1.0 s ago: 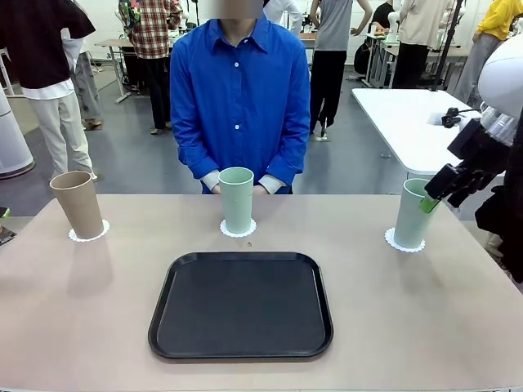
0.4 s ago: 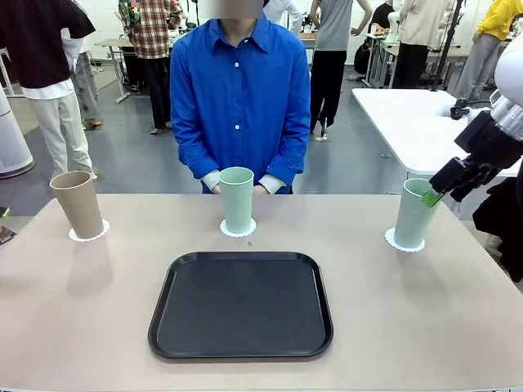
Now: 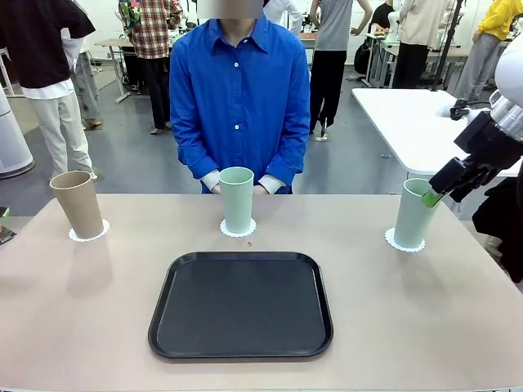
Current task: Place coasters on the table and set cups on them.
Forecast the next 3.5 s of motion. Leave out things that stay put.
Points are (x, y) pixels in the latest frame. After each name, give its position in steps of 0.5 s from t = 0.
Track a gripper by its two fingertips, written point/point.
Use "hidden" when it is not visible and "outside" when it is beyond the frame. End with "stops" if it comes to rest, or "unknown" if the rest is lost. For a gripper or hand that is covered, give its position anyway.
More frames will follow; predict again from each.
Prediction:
robot's right gripper: (454, 199)/(426, 203) (454, 199)/(427, 203) (510, 199)/(475, 191) outside/(509, 178) outside outside outside outside

